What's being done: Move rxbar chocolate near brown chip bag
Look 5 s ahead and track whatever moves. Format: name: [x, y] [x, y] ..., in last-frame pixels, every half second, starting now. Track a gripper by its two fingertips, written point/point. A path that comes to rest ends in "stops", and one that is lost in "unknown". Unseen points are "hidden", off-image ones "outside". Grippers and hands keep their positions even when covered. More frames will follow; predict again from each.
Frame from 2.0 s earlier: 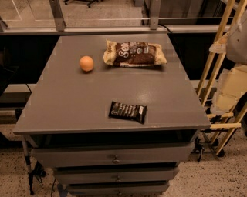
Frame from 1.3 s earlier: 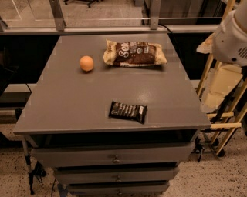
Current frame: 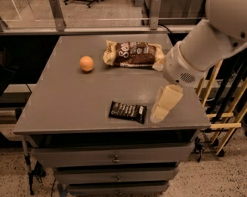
black rxbar chocolate bar: [128, 112] [128, 112] [128, 112] [128, 112] [127, 111] [127, 110] [126, 107] [136, 96] [138, 92] stops
robot gripper with beige fingers: [154, 120]/[154, 67] [144, 126]/[144, 75] [136, 128]/[135, 79] [129, 126]/[129, 82] [125, 121]/[126, 91] [123, 117]/[124, 98] [123, 114]/[124, 99] [135, 94]/[135, 86] [141, 78]/[141, 75] [143, 73]/[143, 70] [141, 73]/[142, 70]

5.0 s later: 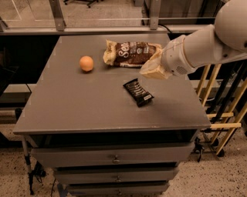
black rxbar chocolate bar: [138, 92] [138, 92] [138, 92] [138, 92] [138, 92] [137, 94] [132, 97] [131, 98] stops
robot gripper with beige fingers: [141, 73]/[142, 70] [138, 87]/[143, 72] [133, 113]/[151, 67] [129, 116]/[150, 72] [127, 115]/[145, 78] [126, 114]/[139, 84] [125, 113]/[135, 89] [125, 112]/[134, 90] stops

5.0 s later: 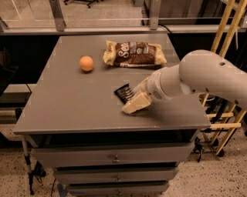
robot gripper with beige fingers: [125, 110]/[134, 91] [125, 109]/[133, 91] [125, 109]/[133, 91] [125, 108]/[133, 91] [125, 107]/[133, 91] [125, 107]/[133, 91] [125, 105]/[133, 90] [125, 104]/[133, 90] [125, 103]/[133, 90] [126, 102]/[133, 90] [126, 101]/[133, 90]

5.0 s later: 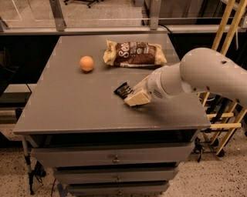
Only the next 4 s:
black rxbar chocolate bar: [130, 95] [131, 94] [132, 71] [130, 45] [124, 36] [127, 37] [126, 38] [126, 41] [125, 42]
robot gripper with beige fingers: [126, 101]/[133, 90] [127, 100]/[133, 89] [127, 74]/[132, 65] [124, 44]/[128, 38] [118, 32]/[122, 28] [121, 33]/[125, 29] [121, 33]/[124, 30] [121, 35]/[124, 32] [120, 35]/[123, 33]

